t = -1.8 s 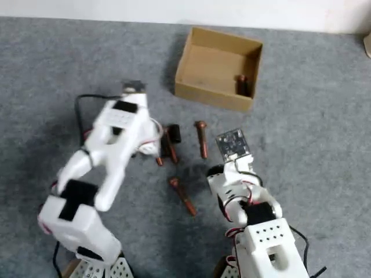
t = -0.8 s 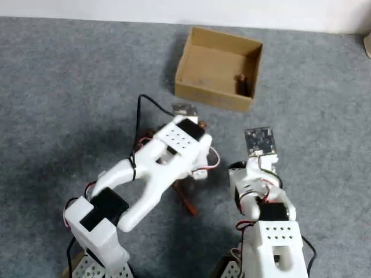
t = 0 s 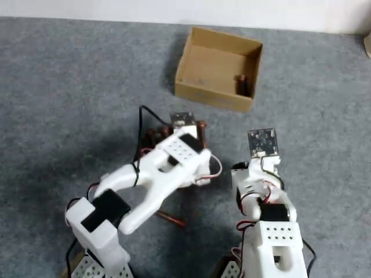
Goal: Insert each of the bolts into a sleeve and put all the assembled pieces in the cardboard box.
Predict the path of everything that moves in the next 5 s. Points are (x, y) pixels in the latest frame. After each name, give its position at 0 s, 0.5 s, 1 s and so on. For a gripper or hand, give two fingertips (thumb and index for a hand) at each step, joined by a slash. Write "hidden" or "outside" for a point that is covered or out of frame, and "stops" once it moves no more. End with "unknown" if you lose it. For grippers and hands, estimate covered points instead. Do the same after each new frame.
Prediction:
copper bolt: (165, 216) (165, 216) (165, 216) (167, 216) (170, 211) (176, 194) (171, 169) (151, 134) (139, 116) (180, 145) (183, 148)
black sleeve: (244, 169) (244, 168) (244, 167) (244, 168) (244, 167) (244, 168) (238, 166) (223, 159) (212, 155) (205, 161) (200, 166)
left gripper: (166, 183)/(187, 185) (162, 194)/(181, 202) (156, 210)/(173, 219) (158, 207)/(173, 213) (166, 206)/(174, 207) (173, 188)/(181, 191) (169, 163)/(177, 167) (149, 129)/(158, 132) (134, 115)/(145, 113) (174, 144)/(185, 143) (179, 147)/(190, 145)
right gripper: (236, 165)/(250, 163) (236, 164)/(250, 163) (236, 163)/(250, 162) (236, 165)/(250, 163) (236, 164)/(250, 162) (236, 165)/(250, 164) (230, 163)/(244, 161) (215, 156)/(228, 152) (202, 150)/(215, 144) (196, 157)/(208, 149) (191, 163)/(203, 155)

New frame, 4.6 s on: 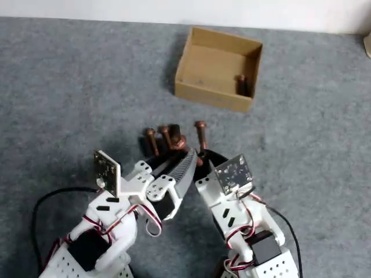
copper bolt: (188, 151) (182, 147) (183, 149) (181, 149) (190, 164) (189, 163) (195, 163) (198, 161) (205, 168) (207, 173) (210, 171)
black sleeve: (204, 162) (199, 167) (197, 169) (196, 170) (197, 173) (198, 173) (200, 172) (205, 170) (205, 170) (205, 170) (208, 168)
left gripper: (182, 150)/(193, 149) (179, 146)/(189, 144) (179, 148)/(189, 145) (177, 149)/(187, 147) (187, 162)/(197, 161) (185, 160)/(195, 160) (190, 162)/(202, 160) (184, 160)/(208, 160) (175, 158)/(213, 161) (162, 149)/(207, 149) (147, 135)/(193, 135)
right gripper: (195, 158)/(206, 150) (190, 164)/(202, 156) (188, 165)/(200, 157) (186, 166)/(198, 158) (188, 169)/(200, 161) (188, 169)/(200, 161) (192, 168)/(203, 160) (195, 165)/(208, 158) (195, 165)/(208, 158) (194, 165)/(207, 158) (196, 161)/(209, 155)

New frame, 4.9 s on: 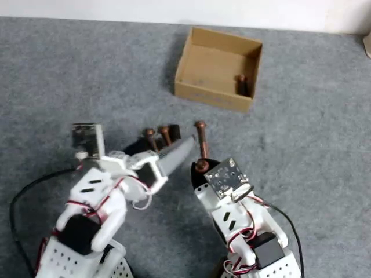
copper bolt: (206, 173) (222, 160) (232, 106) (239, 63) hidden hidden (234, 75) stops
black sleeve: (205, 171) (221, 158) hidden hidden hidden hidden (234, 77) stops
left gripper: (147, 137)/(194, 137) (148, 130)/(188, 128) (145, 132)/(184, 126) (143, 133)/(180, 125) (143, 133)/(180, 125) (143, 133)/(180, 125) (143, 133)/(181, 125) (130, 128)/(170, 120) (119, 125)/(150, 120) (118, 122)/(141, 120) (118, 122)/(142, 120)
right gripper: (193, 164)/(205, 158) (210, 147)/(222, 144) (223, 100)/(235, 97) (232, 65)/(245, 63) (228, 75)/(242, 73) (225, 74)/(248, 71) (228, 68)/(253, 65) (246, 46)/(277, 42) (233, 95)/(266, 87) (217, 151)/(243, 143) (199, 164)/(222, 154)
hand on the right: outside outside outside (261, 238)/(280, 238) (244, 237)/(253, 231) (250, 272)/(246, 257) outside outside outside outside outside

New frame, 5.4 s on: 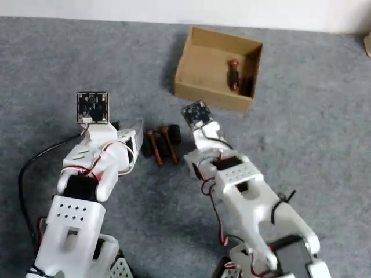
copper bolt: hidden hidden hidden hidden (199, 140) (194, 141) (192, 142) (192, 142) (194, 155) (168, 161) (129, 159)
left gripper: (118, 122)/(142, 120) (144, 127)/(167, 125) (170, 131)/(192, 131) (190, 144)/(211, 144) (193, 138)/(211, 137) (188, 138)/(206, 135) (186, 137)/(200, 135) (186, 137)/(196, 135) (190, 149)/(199, 150) (165, 153)/(174, 155) (125, 152)/(135, 152)
right gripper: (190, 158)/(212, 148) (212, 162)/(234, 156) (233, 167)/(257, 163) (246, 167)/(271, 164) (246, 166)/(270, 164) (245, 167)/(269, 164) (245, 167)/(269, 164) (245, 167)/(269, 164) (245, 167)/(269, 164) (245, 166)/(269, 164) (237, 168)/(260, 163)

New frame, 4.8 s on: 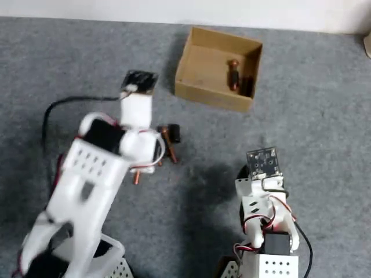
copper bolt: (140, 158) (113, 160) (100, 161) (96, 158) (96, 157) (95, 157) (94, 156) (94, 156) (94, 156) (93, 155) (98, 144)
left gripper: (136, 149)/(146, 151) (108, 155)/(118, 154) (96, 157)/(107, 155) (92, 153)/(102, 151) (92, 153)/(102, 150) (90, 153)/(100, 150) (89, 152)/(99, 149) (89, 152)/(99, 149) (89, 152)/(99, 149) (88, 151)/(98, 148) (94, 140)/(104, 137)
right gripper: (246, 166)/(270, 163) (223, 171)/(246, 163) (192, 179)/(213, 161) (184, 164)/(203, 149) (165, 143)/(185, 131) (167, 141)/(186, 133) (168, 139)/(187, 134) (167, 135)/(185, 132) (170, 135)/(184, 132) (172, 135)/(184, 133) (172, 143)/(184, 137)

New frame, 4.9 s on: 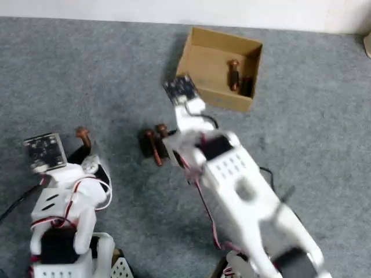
copper bolt: (91, 149) (128, 123) (145, 130) (162, 136) (166, 138) (163, 140) (162, 140) (163, 140) (164, 141) (166, 142) (172, 148)
black sleeve: hidden (185, 158) (183, 164) (181, 171) (183, 167) (183, 167) (183, 167) (182, 168) (182, 169) (180, 173) (184, 171)
left gripper: (86, 145)/(96, 142) (125, 120)/(136, 118) (141, 127)/(153, 124) (158, 133)/(169, 130) (160, 134)/(171, 130) (157, 137)/(167, 132) (157, 137)/(167, 132) (157, 136)/(167, 132) (158, 138)/(168, 133) (162, 141)/(172, 137) (168, 149)/(178, 145)
right gripper: (170, 139)/(183, 133) (179, 159)/(190, 151) (175, 165)/(186, 155) (171, 170)/(182, 160) (173, 166)/(185, 157) (174, 166)/(185, 157) (174, 167)/(185, 158) (173, 168)/(185, 158) (172, 169)/(184, 160) (170, 171)/(182, 162) (174, 171)/(186, 160)

